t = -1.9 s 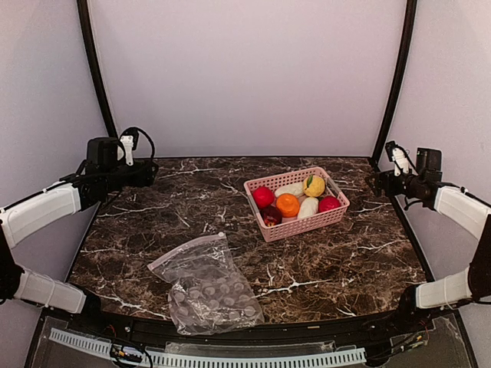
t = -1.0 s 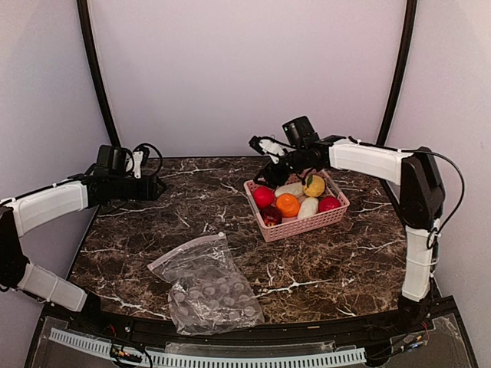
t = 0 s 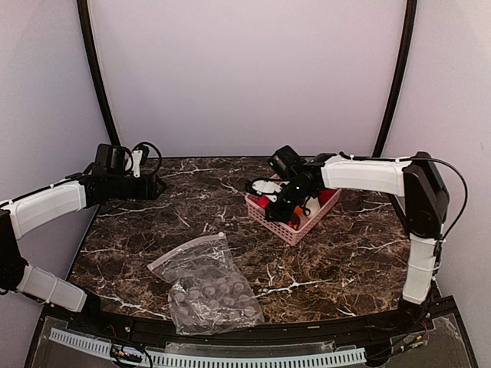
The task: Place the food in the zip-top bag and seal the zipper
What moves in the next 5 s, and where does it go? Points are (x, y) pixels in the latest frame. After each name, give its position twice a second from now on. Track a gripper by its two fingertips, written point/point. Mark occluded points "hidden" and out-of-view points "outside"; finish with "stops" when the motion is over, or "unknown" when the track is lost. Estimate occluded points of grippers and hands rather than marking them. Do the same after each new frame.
pink plastic basket: (292, 209) (307, 212) (314, 213) stops
clear zip-top bag: (207, 287) (207, 287) (207, 287) (208, 283) (206, 250) (201, 209) (204, 194) (213, 191) stops
yellow lemon with leaf: hidden (301, 186) (309, 188) (310, 189) (310, 189) (310, 189) (310, 189) (310, 189) (310, 189) (310, 189) (299, 161)
red apple: (265, 204) (286, 227) (296, 229) stops
orange fruit: (293, 209) hidden (315, 219) stops
white radish with green leaves: hidden (287, 199) (294, 204) stops
smooth white vegetable: (311, 206) (316, 206) (326, 210) stops
dark purple fruit: (291, 222) hidden (325, 234) stops
robot's left gripper: (150, 187)/(166, 186) (165, 203)/(178, 202) (168, 238)/(179, 237) (179, 255)/(182, 255) (170, 173)/(171, 173) (205, 202)/(206, 202) (219, 193)/(220, 193) (229, 182)/(229, 182) stops
robot's right gripper: (267, 219)/(270, 214) (306, 238)/(307, 236) (309, 246)/(310, 228) (305, 247)/(305, 230) (302, 219)/(306, 205) (287, 195)/(292, 185) (298, 181)/(308, 175) (310, 189)/(327, 179) (304, 190)/(320, 181) (304, 192)/(318, 185) (297, 166)/(309, 158)

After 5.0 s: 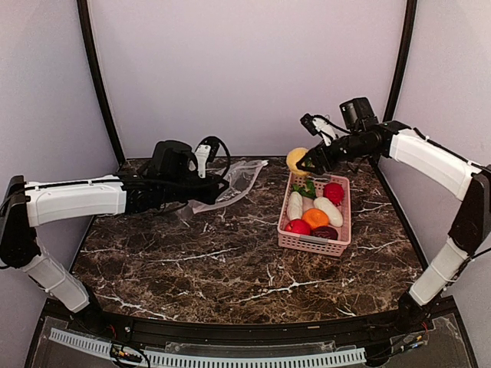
clear zip-top bag: (216, 189) (218, 189) (224, 189) (223, 192) (223, 195) (216, 199) (210, 201) (207, 202) (206, 201) (214, 186) (228, 168)
yellow lemon with leaf: (299, 161) (258, 171) (256, 175) (257, 174) (255, 179) (244, 181) (236, 182) (233, 185) (230, 188) (230, 179) (229, 170)
robot's left gripper: (227, 184)/(227, 184) (235, 182)/(235, 182) (239, 178)/(239, 178) (245, 173)/(245, 173) (250, 175)/(250, 175) (240, 173)/(240, 173) (233, 174)/(233, 174) (233, 175)/(233, 175) (228, 177)/(228, 177) (201, 154)/(201, 154) (219, 134)/(219, 134)
robot's right gripper: (297, 166)/(309, 158) (262, 174)/(266, 167) (258, 178)/(264, 172) (256, 173)/(266, 168) (250, 176)/(259, 174) (248, 172)/(261, 172) (255, 174)/(265, 173) (247, 183)/(254, 184) (243, 184)/(246, 185) (251, 160)/(251, 160) (255, 135)/(255, 135)

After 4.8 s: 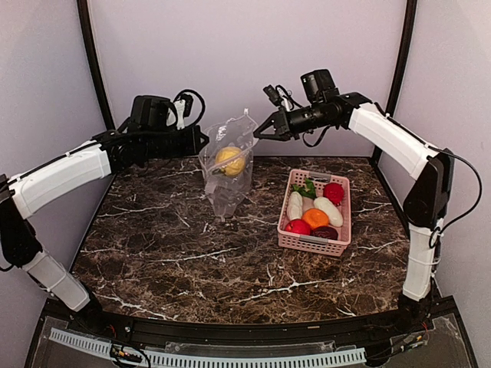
clear zip-top bag: (228, 163) (228, 177) (227, 171) (218, 170) (207, 182) (207, 186) stops
yellow lemon with leaf: (230, 161) (226, 190) (233, 198) (219, 196) (194, 204) (192, 207) (197, 207) stops
robot's left gripper: (207, 140)/(207, 140) (217, 116)/(217, 116) (210, 139)/(210, 139) (187, 122)/(188, 122) (206, 154)/(206, 154) (206, 165)/(207, 165) (210, 164)/(210, 164) stops
robot's right gripper: (255, 135)/(255, 135) (252, 118)/(253, 118) (247, 139)/(247, 140) (267, 120)/(266, 125) (307, 165)/(314, 161) (307, 206)/(312, 198) (298, 221)/(305, 208) (295, 228)/(302, 214) (293, 233)/(301, 218) (295, 224)/(300, 214) (296, 217)/(303, 202)

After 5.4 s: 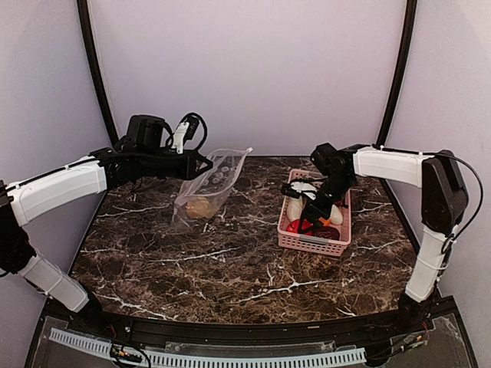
clear zip-top bag: (209, 186) (210, 186) (210, 186) (222, 194) (227, 196) (226, 197) (222, 196) (211, 190) (214, 196) (215, 201) (213, 201)
yellow lemon with leaf: (199, 207) (199, 207) (199, 207) (210, 211) (219, 218) (218, 222) (217, 220) (218, 211) (207, 211) stops
red apple: (299, 229) (298, 223) (295, 206) (276, 163) (256, 164) (246, 170) (235, 182) (208, 224) (194, 226) (189, 228) (189, 229)
robot's left gripper: (211, 165)/(211, 165) (211, 165)/(211, 165) (214, 166)/(215, 166) (234, 171)/(234, 171) (234, 168)/(235, 168) (229, 165)/(230, 164) (227, 164)/(227, 164) (199, 148)/(199, 148) (218, 163)/(218, 163) (222, 183)/(223, 183) (218, 178)/(219, 178)
robot's right gripper: (299, 232)/(305, 216) (298, 236)/(302, 224) (295, 211)/(299, 199) (281, 155)/(281, 144) (258, 167)/(258, 158) (249, 174)/(254, 169) (242, 165)/(250, 155) (288, 150)/(299, 136) (311, 163)/(322, 155) (320, 176)/(330, 168) (328, 186)/(338, 177)

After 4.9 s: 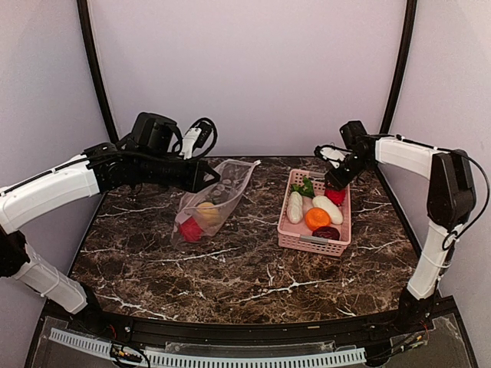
red pomegranate: (335, 194) (335, 195) (334, 195) (332, 195) (332, 194) (326, 174) (278, 146) (242, 159) (226, 173) (222, 183) (222, 171)
robot's left gripper: (219, 178)/(219, 178) (218, 178)/(219, 178) (218, 181)/(218, 181) (218, 181)/(218, 181) (216, 181)/(217, 181) (217, 178)/(217, 178) (215, 177)/(215, 177) (211, 172)/(211, 172) (207, 176)/(208, 176) (208, 172)/(208, 172) (210, 173)/(211, 173)
robot's right gripper: (327, 186)/(336, 177) (330, 192)/(340, 182) (331, 196)/(341, 185) (327, 202)/(339, 188) (328, 201)/(339, 188) (322, 183)/(333, 171) (281, 155)/(284, 140) (247, 167)/(245, 157) (228, 179)/(229, 173) (222, 190)/(232, 183) (215, 179)/(227, 174)

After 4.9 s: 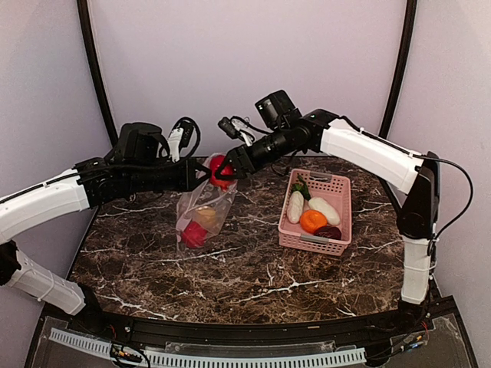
clear zip-top bag: (206, 202) (205, 202) (204, 201) (203, 196) (207, 198) (211, 200) (213, 200) (213, 200) (213, 200) (213, 200) (217, 198)
yellow lemon with leaf: (205, 219) (204, 218) (203, 217) (208, 217) (222, 219) stops
red apple: (193, 235) (193, 235) (193, 235) (197, 234) (209, 234) stops
red pomegranate: (222, 170) (219, 175) (203, 205) (190, 224) (195, 223) (197, 224) (198, 225) stops
robot's left gripper: (210, 173)/(211, 173) (207, 172)/(208, 172) (205, 173)/(205, 172) (197, 166)/(197, 166) (201, 167)/(201, 167) (208, 171)/(208, 172) (208, 174)/(208, 174) (208, 173)/(208, 173) (208, 174)/(208, 174) (208, 176)/(209, 176) (218, 152)/(218, 152)
robot's right gripper: (216, 177)/(228, 172) (209, 185)/(225, 176) (218, 166)/(233, 150) (252, 161)/(267, 141) (317, 187)/(328, 177) (315, 206)/(326, 189) (308, 226)/(318, 206) (310, 231)/(319, 211) (310, 231)/(319, 213) (311, 228)/(319, 213) (310, 209)/(319, 194)

